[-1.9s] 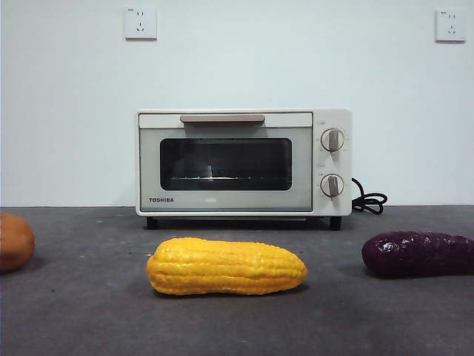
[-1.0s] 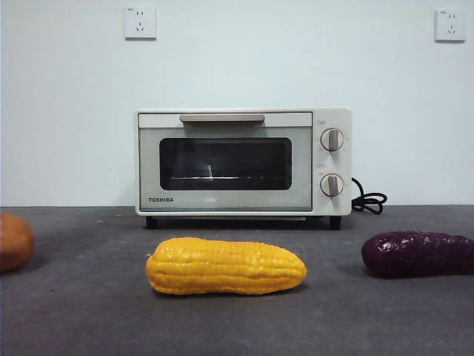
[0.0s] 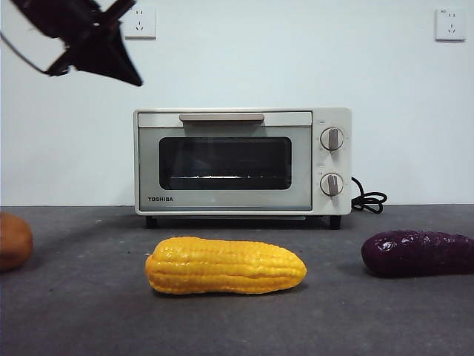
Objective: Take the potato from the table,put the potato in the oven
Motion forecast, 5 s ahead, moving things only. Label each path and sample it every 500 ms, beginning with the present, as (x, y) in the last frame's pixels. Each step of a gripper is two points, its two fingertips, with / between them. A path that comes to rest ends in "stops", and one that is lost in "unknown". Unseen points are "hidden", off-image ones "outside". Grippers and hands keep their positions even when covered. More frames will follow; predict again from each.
oven door with glass window: (225, 162) (225, 162) (225, 162) (225, 162) (224, 163) (222, 172) (221, 184) (219, 208) (219, 214) stops
left gripper: (140, 86)/(143, 83) (186, 84)/(189, 82) (194, 103)/(197, 102) (198, 116)/(201, 114) (198, 123)/(201, 121) (196, 149)/(200, 148) (204, 180)/(207, 179) (218, 184)/(221, 183) (222, 91)/(226, 90) outside outside

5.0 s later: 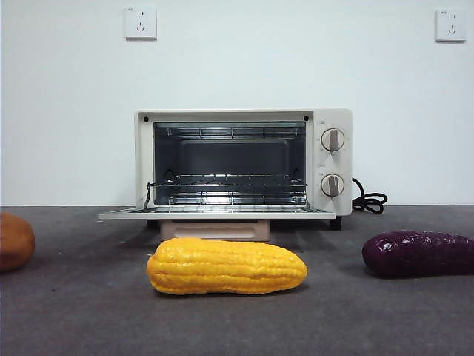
brown potato: (5, 242) (5, 242) (5, 242) (5, 242) (5, 242) (8, 226) (35, 158) (107, 64) (200, 52) (247, 91) (241, 116)
right gripper: outside (98, 2)/(137, 27) (0, 77)/(66, 126) (0, 153)/(59, 184) (0, 215)/(48, 233) (0, 231)/(43, 244) (18, 165)/(63, 178) (83, 76)/(136, 86) (174, 72)/(230, 67) (218, 107)/(275, 107) (213, 127)/(263, 134)

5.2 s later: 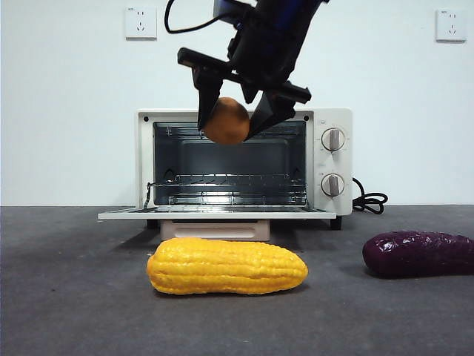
brown potato: (226, 122) (228, 138) (234, 139) (233, 154) (231, 163) stops
left gripper: outside outside outside outside outside outside outside outside (13, 139)/(19, 137) (40, 200)/(45, 198) (70, 240)/(74, 238)
right gripper: (200, 131)/(245, 140) (205, 147)/(247, 154) (211, 147)/(252, 155) (210, 161)/(249, 168) (206, 173)/(253, 179) (208, 175)/(265, 176) (244, 114)/(308, 108) outside outside outside outside

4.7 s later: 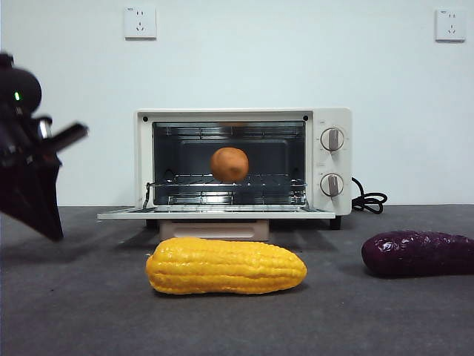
oven door with glass window: (219, 214) (219, 214) (219, 214) (220, 206) (220, 200) (221, 181) (222, 169) (223, 164) stops
brown potato: (230, 165) (230, 165) (230, 165) (230, 163) (230, 160) (231, 157) (231, 154) (232, 155) (232, 160) stops
left gripper: (58, 241)/(62, 239) (78, 239)/(81, 237) (96, 236)/(99, 234) (109, 227)/(113, 225) (114, 221)/(118, 218) (129, 192)/(131, 189) (140, 169)/(143, 166) (142, 155)/(145, 152) (139, 141)/(142, 138) (150, 119)/(151, 117) (146, 78)/(148, 75)

